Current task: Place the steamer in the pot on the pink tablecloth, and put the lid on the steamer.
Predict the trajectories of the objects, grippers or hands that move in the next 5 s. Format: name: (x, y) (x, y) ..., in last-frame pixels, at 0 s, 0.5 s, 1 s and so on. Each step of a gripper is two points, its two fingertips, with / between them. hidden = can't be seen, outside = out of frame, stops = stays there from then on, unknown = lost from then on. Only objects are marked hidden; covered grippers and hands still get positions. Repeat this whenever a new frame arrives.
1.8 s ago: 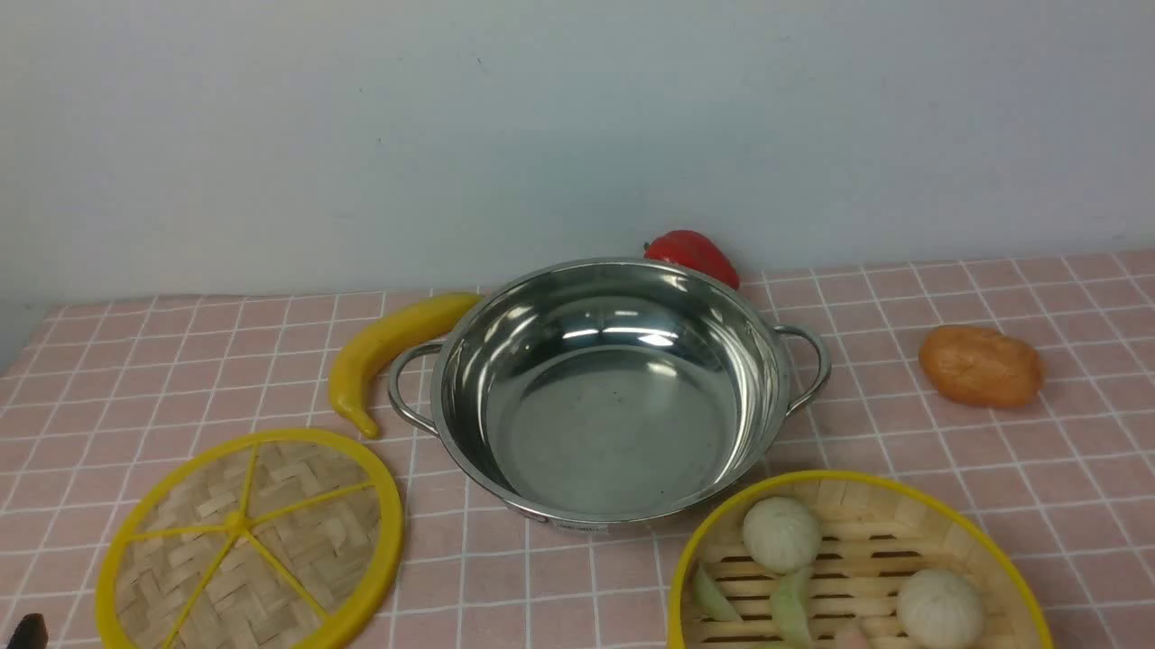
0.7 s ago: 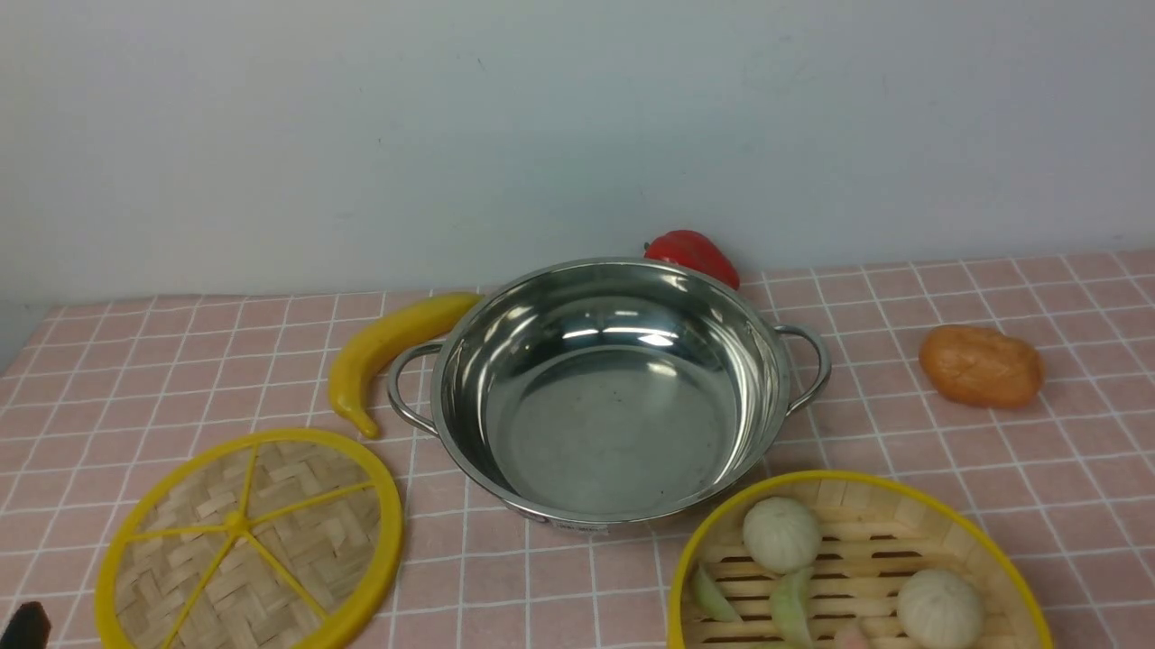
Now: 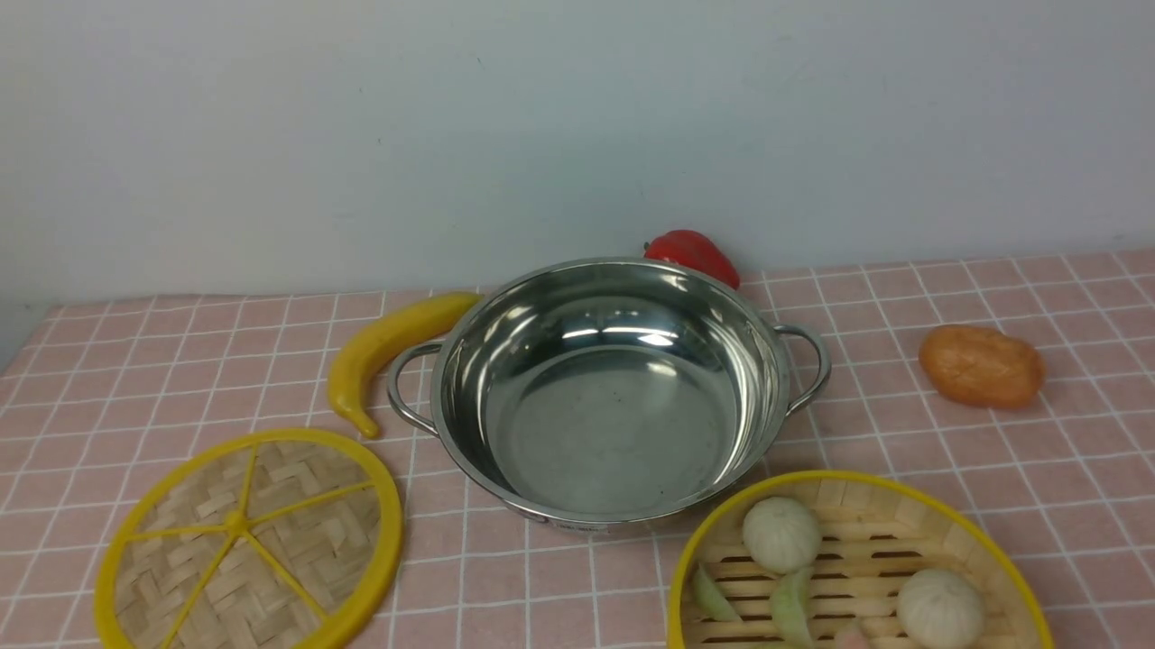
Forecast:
yellow-rimmed bamboo steamer with dumplings: (861, 615) (861, 615) (861, 615) (861, 615) (861, 615) (889, 600) (935, 575) (669, 354) (614, 370) (611, 388) (606, 393)
robot's left gripper: outside outside outside/(25, 529) (56, 539)/(110, 539) (77, 541)/(129, 539) (77, 542)/(129, 540) (77, 542)/(129, 540) (77, 542)/(129, 540) (77, 540)/(129, 538) (78, 530)/(130, 529) (98, 488)/(148, 486)
robot's right gripper: outside outside outside (1096, 620)/(1141, 620) (1027, 601)/(1070, 599) (1013, 637)/(1038, 635) (1129, 574)/(1141, 572) (813, 267)/(823, 265) (737, 325)/(745, 323) (723, 353)/(731, 350) (702, 364)/(748, 351)

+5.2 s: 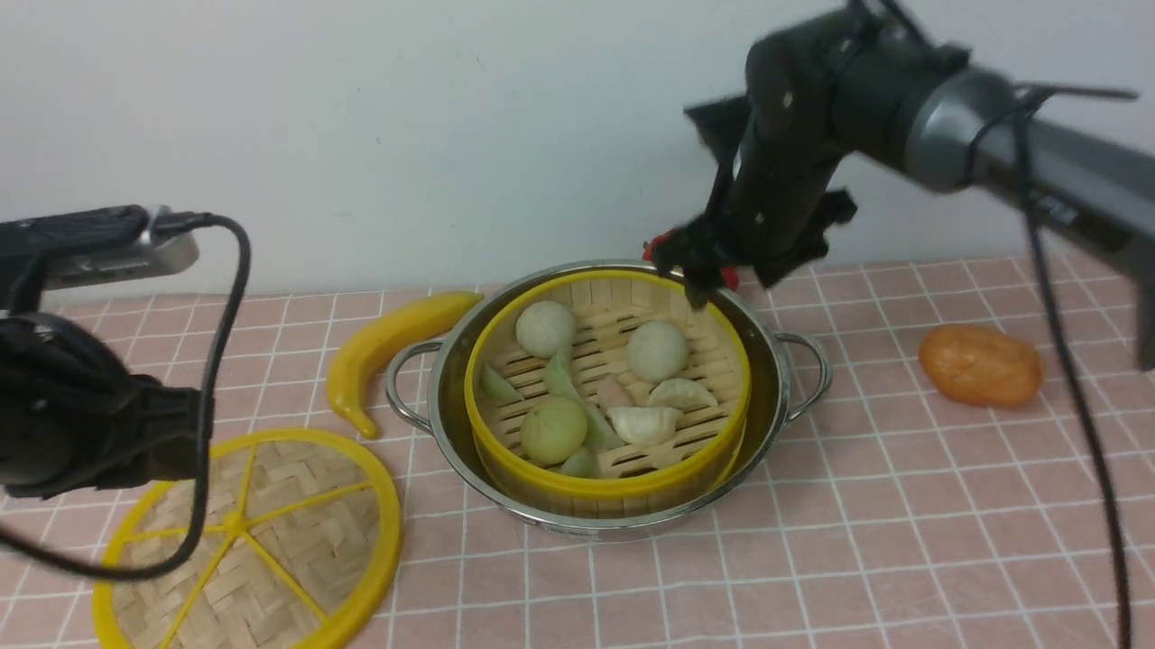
yellow-rimmed woven bamboo lid: (249, 548) (249, 548) (249, 548) (350, 463) (450, 377) (527, 335) (567, 356) (606, 377) stops
robot's left gripper: (140, 464)/(186, 460) (206, 524)/(244, 522) (222, 521)/(259, 518) (230, 529)/(249, 528) (167, 314)/(190, 316) (578, 293)/(597, 301) (592, 313)/(609, 322) (598, 327)/(615, 335) (596, 329)/(613, 337) (594, 329)/(615, 339) (536, 151)/(630, 191)
robot's right gripper: (697, 309)/(760, 292) outside outside outside outside outside outside outside outside outside outside

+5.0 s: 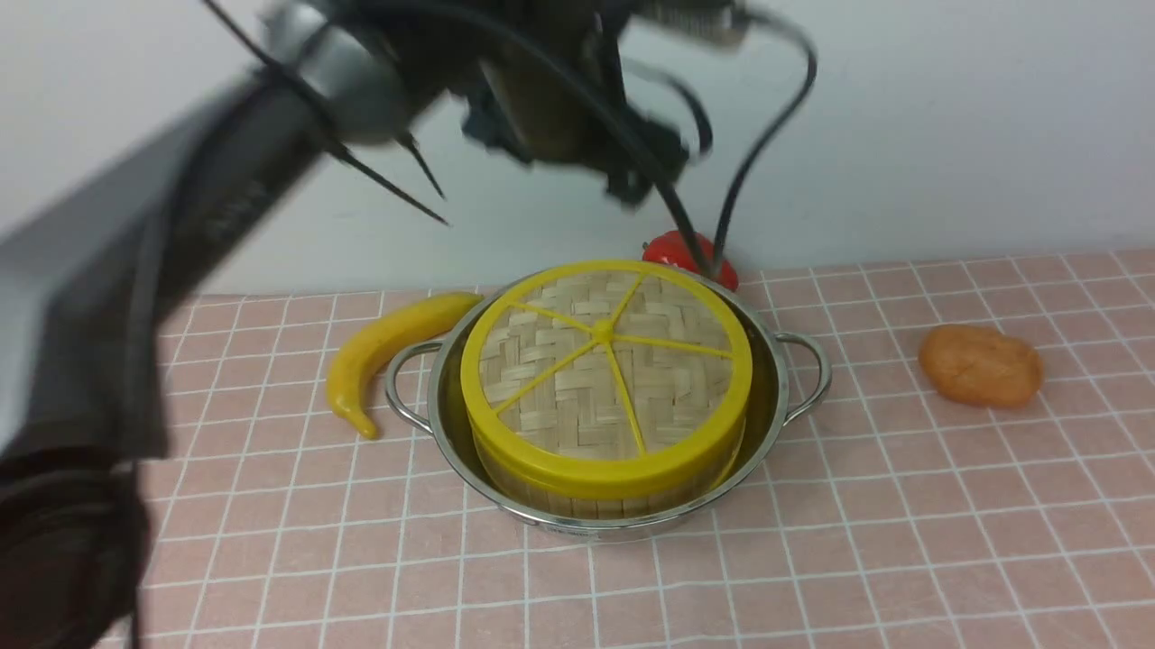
robot's left gripper: (536, 151)/(630, 191) outside (194, 316)/(194, 316) (231, 515)/(232, 516) (79, 467)/(88, 470) outside outside outside outside outside outside

